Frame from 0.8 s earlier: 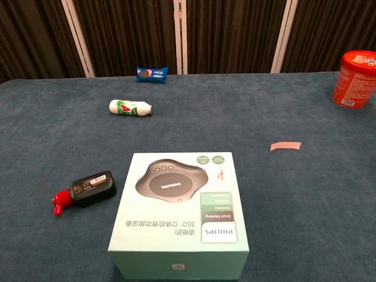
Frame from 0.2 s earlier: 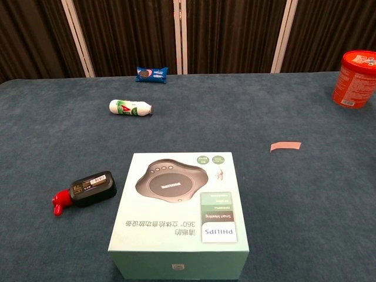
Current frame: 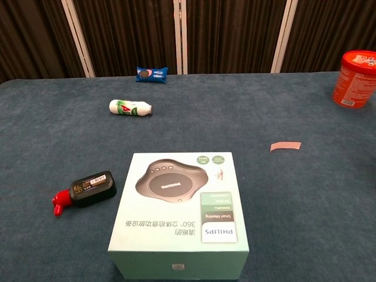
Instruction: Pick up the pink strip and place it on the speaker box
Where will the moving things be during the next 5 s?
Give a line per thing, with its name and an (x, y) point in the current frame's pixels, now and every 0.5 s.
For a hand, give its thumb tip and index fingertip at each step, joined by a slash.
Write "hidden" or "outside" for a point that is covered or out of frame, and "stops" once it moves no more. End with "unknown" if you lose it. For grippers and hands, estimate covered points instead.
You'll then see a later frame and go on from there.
pink paper strip: (286, 146) (286, 146) (286, 146) (286, 146) (284, 138) (260, 121) (214, 146) (185, 165) (180, 168) stops
right robot hand: outside (321, 113)/(304, 98) (297, 142)/(288, 134) (292, 146)/(289, 143) (287, 135)/(285, 133) (263, 115)/(261, 115) (217, 136)/(216, 138) (204, 158)/(165, 137) (226, 125)/(174, 93) outside outside

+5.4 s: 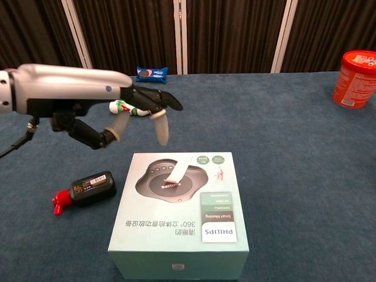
left robot hand: (126, 112)/(164, 144) (148, 140)/(177, 169) (149, 152)/(177, 181) (145, 160)/(174, 189) (143, 150)/(172, 179) (139, 160)/(167, 189) (135, 156)/(164, 185) (133, 156)/(162, 185) (136, 159)/(164, 188) (139, 162)/(167, 192) (139, 152)/(170, 181)

